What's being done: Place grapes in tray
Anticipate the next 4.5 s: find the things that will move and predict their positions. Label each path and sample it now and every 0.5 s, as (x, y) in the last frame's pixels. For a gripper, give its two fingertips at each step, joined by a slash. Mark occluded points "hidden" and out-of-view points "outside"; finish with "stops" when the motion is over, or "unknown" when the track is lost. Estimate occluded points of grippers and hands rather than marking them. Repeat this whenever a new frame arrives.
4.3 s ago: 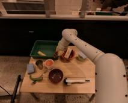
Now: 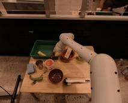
purple grape bunch: (53, 55) (51, 54) (50, 52) (50, 52) (50, 51) (49, 50) (49, 50) (49, 51) (49, 52) (50, 53)
robot's right gripper: (55, 54)/(55, 54) (53, 53)/(53, 52) (52, 52)/(52, 51) (52, 51)/(51, 50) (52, 50)/(51, 50) (51, 51)/(51, 48) (51, 53)/(50, 44) (52, 54)/(50, 43) (52, 53)/(51, 43) (53, 53)/(52, 42)

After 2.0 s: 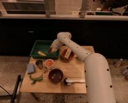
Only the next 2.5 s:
robot's right gripper: (52, 50)/(51, 50) (51, 51)/(51, 48) (51, 53)/(50, 44) (52, 54)/(50, 43) (52, 53)/(51, 43) (53, 53)/(52, 42)

